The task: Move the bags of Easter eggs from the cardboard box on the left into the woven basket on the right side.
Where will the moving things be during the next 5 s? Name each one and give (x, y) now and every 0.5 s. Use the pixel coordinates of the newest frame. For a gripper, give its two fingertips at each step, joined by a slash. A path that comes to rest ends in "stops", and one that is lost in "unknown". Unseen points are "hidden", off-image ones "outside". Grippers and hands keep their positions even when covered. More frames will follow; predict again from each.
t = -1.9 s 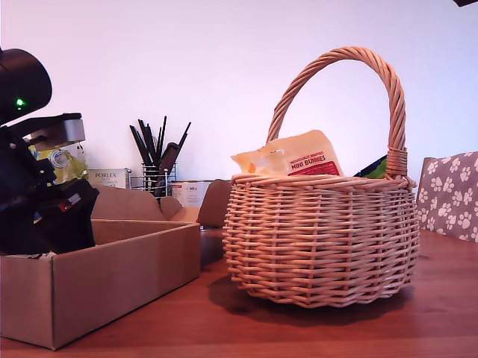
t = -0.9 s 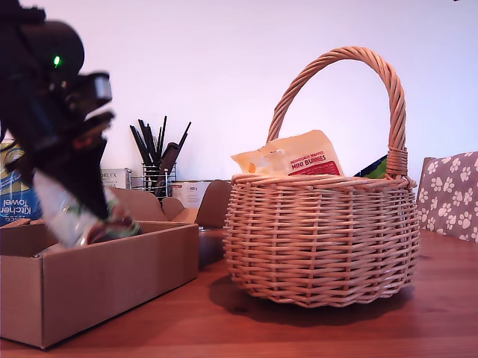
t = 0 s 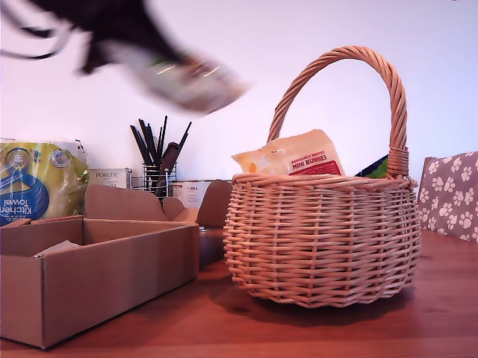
white and green bag of Easter eggs: (179, 78) (261, 80) hidden hidden hidden hidden hidden hidden hidden hidden hidden
left gripper: (180, 64)/(186, 60) (267, 69)/(274, 64) (278, 80)/(289, 74) (289, 90)/(303, 83) (300, 101)/(318, 92) (185, 116)/(198, 109) (69, 131)/(77, 125) (64, 183)/(99, 186) (54, 239)/(97, 246) (55, 279)/(97, 275) (73, 280)/(91, 275)

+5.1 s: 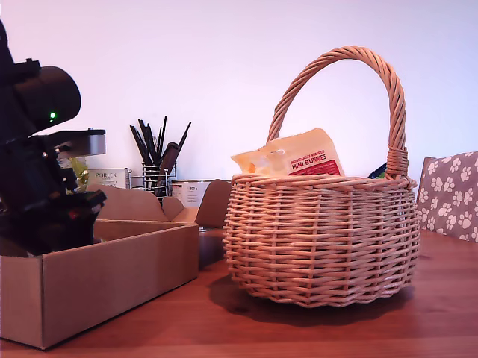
white and brown bag of Easter eggs: (72, 271) (79, 261) (100, 179) (181, 101) (267, 37) (336, 113) (349, 154) (357, 179) (359, 179) stops
woven wicker basket: (321, 216) (321, 216) (321, 216) (321, 216) (321, 216) (334, 216) (335, 217) (335, 218) (337, 218) stops
left gripper: (77, 279)/(90, 274) (86, 263)/(96, 257) (97, 166)/(105, 161) (159, 89)/(176, 76) (258, 39)/(269, 28) (332, 112)/(341, 103) (323, 133)/(351, 124) (309, 110)/(336, 101) (248, 54)/(257, 47) (138, 39)/(146, 32) (81, 22)/(89, 13)

